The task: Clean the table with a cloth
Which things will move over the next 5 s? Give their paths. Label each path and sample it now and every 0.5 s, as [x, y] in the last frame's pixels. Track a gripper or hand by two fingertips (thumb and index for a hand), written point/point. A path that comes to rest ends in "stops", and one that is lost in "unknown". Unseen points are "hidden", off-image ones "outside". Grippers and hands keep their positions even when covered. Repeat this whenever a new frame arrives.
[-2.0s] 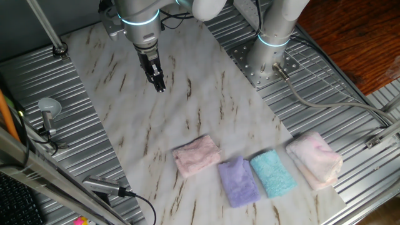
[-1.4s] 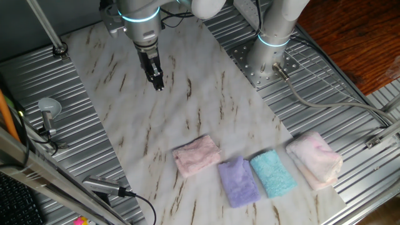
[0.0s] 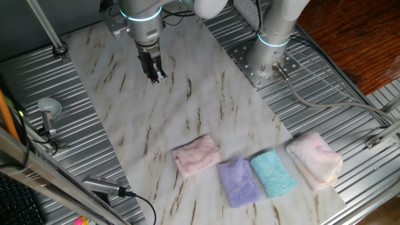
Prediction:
clear plastic cup: hidden hidden hidden hidden hidden [384, 10] [364, 34] stops
human hand: outside outside outside outside outside outside [378, 35]/[359, 25] [393, 66]/[386, 54] [391, 28]/[382, 21] [386, 23]/[381, 18] outside
gripper: [154, 83]/[154, 83] [154, 83]/[154, 83] [154, 83]/[154, 83] [149, 87]/[149, 87] [145, 91]/[145, 91] [142, 93]/[142, 93] [143, 92]/[143, 92] [142, 92]/[142, 92] [147, 98]/[147, 98] [163, 113]/[163, 113] [163, 112]/[163, 112]

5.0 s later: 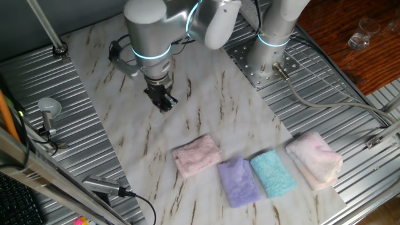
pink folded cloth: [197, 156] [197, 156] [197, 156] [197, 156] [197, 156] [197, 157] [196, 156] [194, 152] [189, 145] [187, 140] [186, 140]
gripper: [163, 112]/[163, 112] [172, 124]/[169, 122] [183, 138]/[172, 128] [184, 139]/[173, 130] [190, 150]/[179, 141] [194, 159]/[184, 148] [193, 158]/[185, 150] [187, 152]/[186, 151] [181, 144]/[180, 143] [179, 140]/[178, 139] [179, 140]/[178, 139]

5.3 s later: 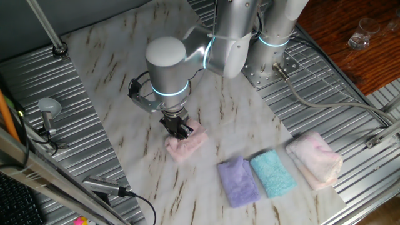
pink folded cloth: [186, 141] [177, 135] [168, 129] [165, 127] [165, 127] [165, 124] [166, 123] [167, 126] [168, 126] [166, 123] [164, 118]
gripper: [178, 139]/[178, 139] [164, 130]/[163, 130] [157, 128]/[157, 128] [157, 128]/[157, 128] [157, 128]/[156, 127] [157, 123]/[156, 123] [157, 122]/[157, 122] [161, 127]/[160, 127] [160, 127]/[160, 127] [158, 123]/[158, 123] [155, 117]/[155, 116]

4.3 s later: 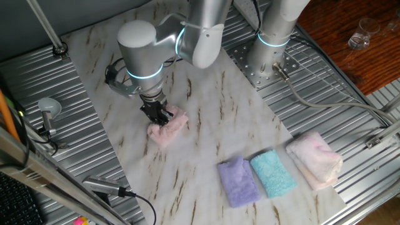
pink folded cloth: [168, 126] [165, 120] [162, 115] [161, 113] [161, 113] [159, 109] [158, 104] [156, 100] [155, 99] [153, 96] [152, 95]
gripper: [160, 126]/[159, 126] [157, 119]/[156, 119] [154, 112]/[154, 112] [154, 111]/[153, 111] [154, 111]/[153, 111] [151, 105]/[150, 105] [147, 97]/[146, 97] [149, 100]/[148, 100] [148, 100]/[148, 100] [145, 93]/[144, 93] [145, 93]/[144, 93]

